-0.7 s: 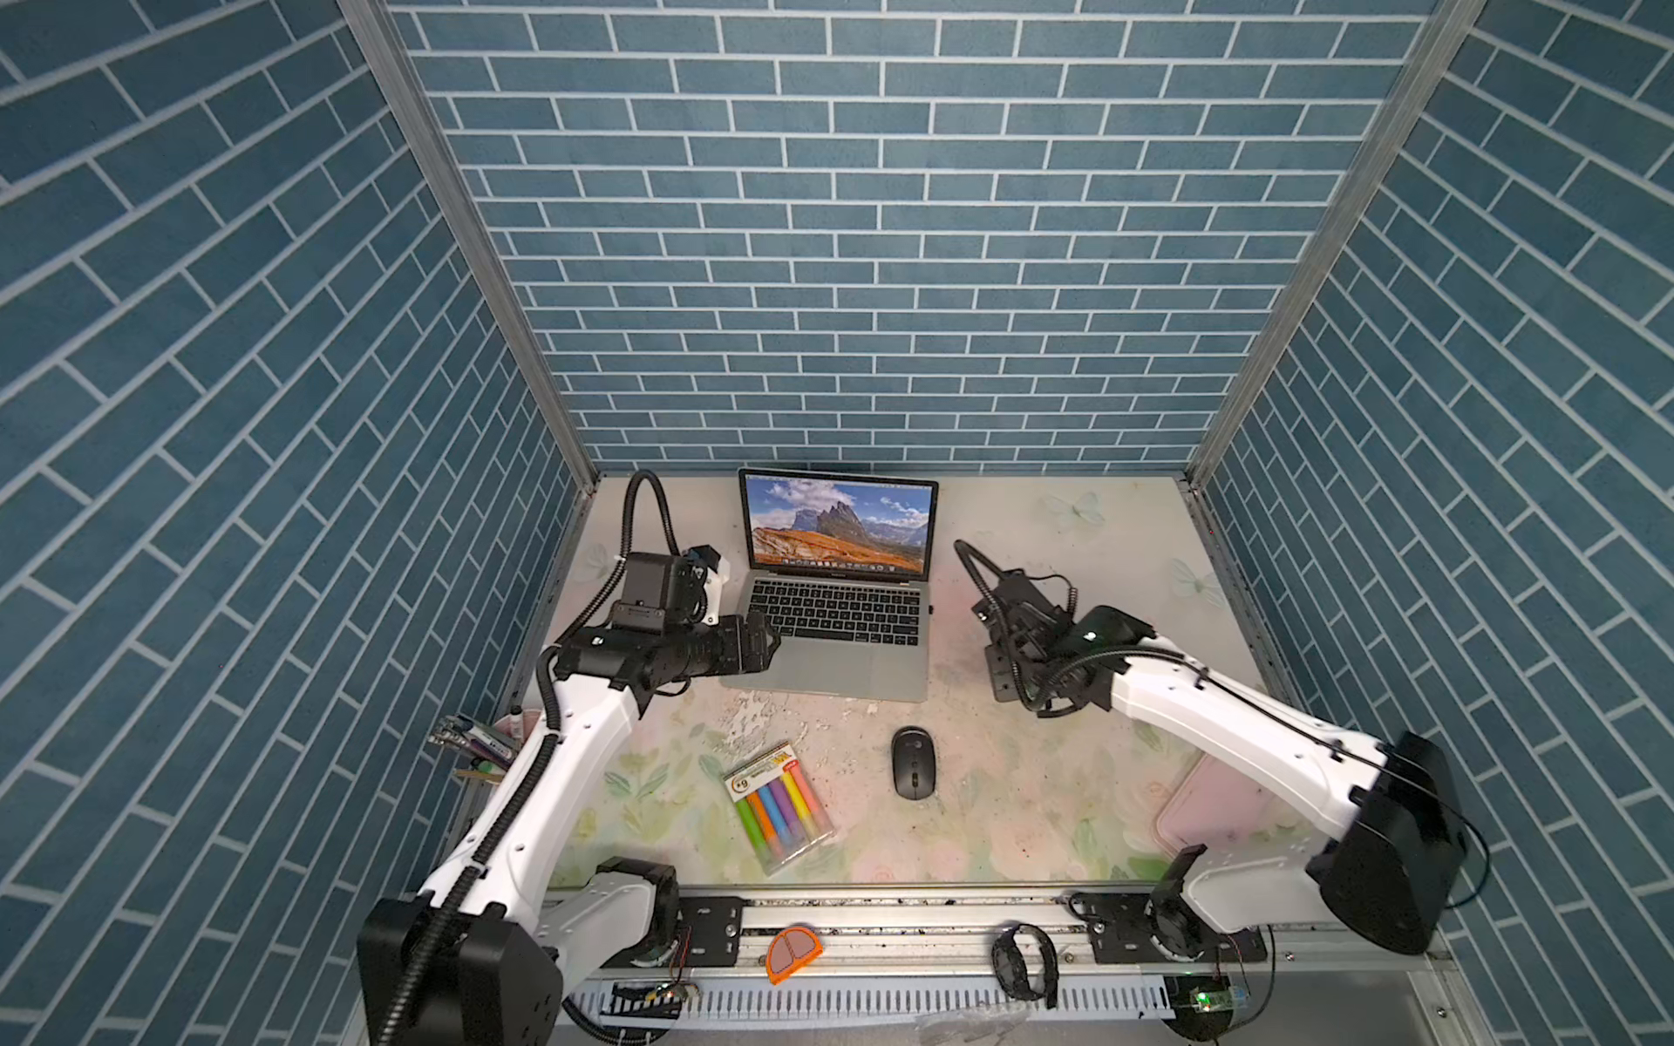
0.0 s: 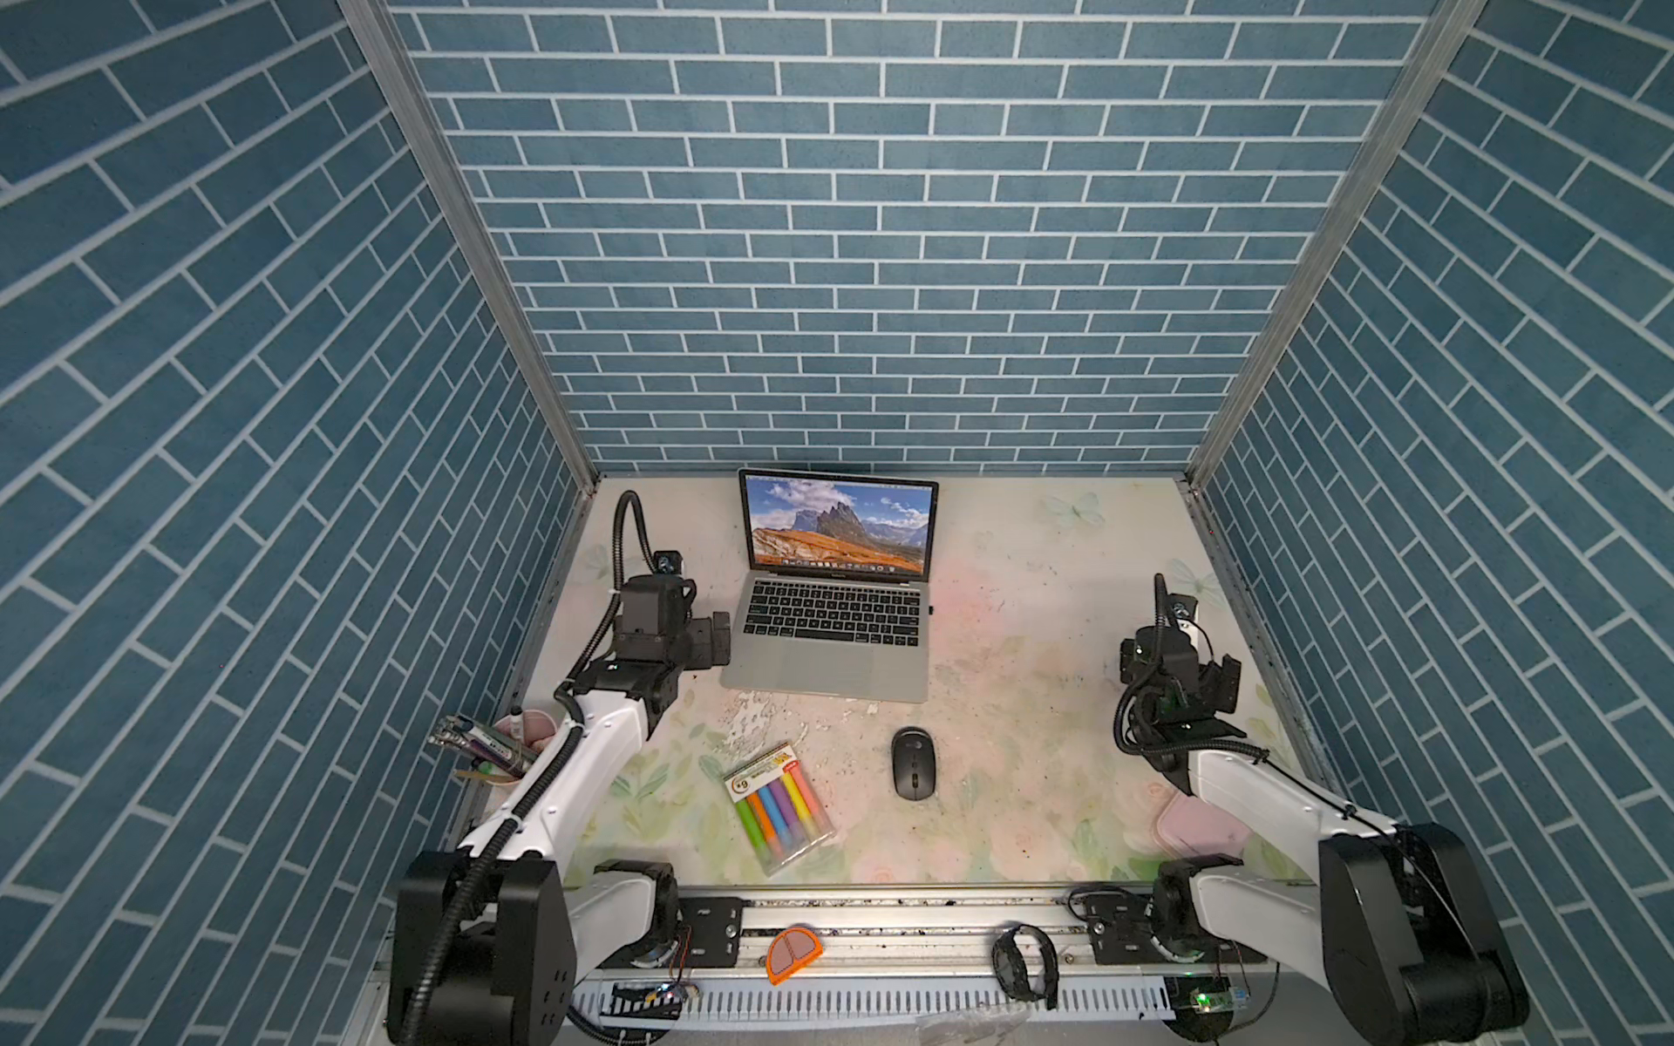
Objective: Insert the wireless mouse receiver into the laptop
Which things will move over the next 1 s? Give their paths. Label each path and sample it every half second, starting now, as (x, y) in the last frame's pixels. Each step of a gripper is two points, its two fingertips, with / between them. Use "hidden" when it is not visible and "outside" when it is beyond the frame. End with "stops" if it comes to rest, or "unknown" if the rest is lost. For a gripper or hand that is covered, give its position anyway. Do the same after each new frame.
robot's right gripper: (1151, 644)/(1223, 658) (1148, 628)/(1213, 646) (1134, 613)/(1199, 629)

